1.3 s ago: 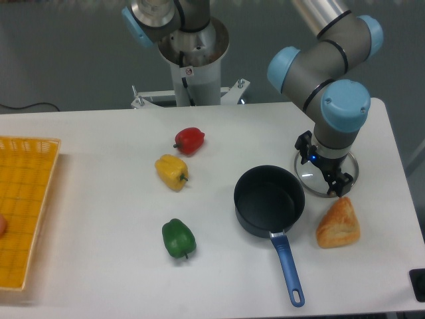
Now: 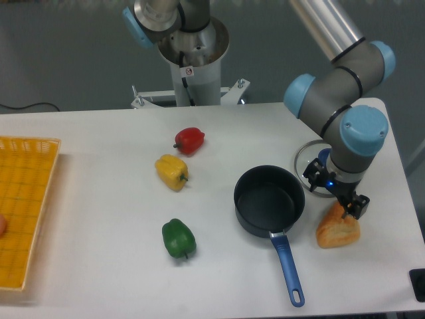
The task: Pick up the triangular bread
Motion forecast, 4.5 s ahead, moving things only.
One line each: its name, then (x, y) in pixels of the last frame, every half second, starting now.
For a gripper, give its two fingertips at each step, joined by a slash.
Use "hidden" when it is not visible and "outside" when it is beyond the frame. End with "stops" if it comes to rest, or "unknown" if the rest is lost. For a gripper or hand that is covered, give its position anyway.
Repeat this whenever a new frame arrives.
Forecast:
triangular bread: (339, 226) (339, 226) (339, 226) (339, 226) (339, 226) (338, 225) (338, 226) (338, 223) (334, 210) (325, 194)
gripper: (343, 214)/(313, 190) (355, 225)/(324, 202) (365, 231)/(333, 208) (362, 231)/(331, 208) (356, 231)/(328, 210) (350, 230)/(327, 211) (346, 222)/(334, 212) (343, 219)/(337, 214) (339, 201)/(334, 197) (329, 184)/(324, 180)

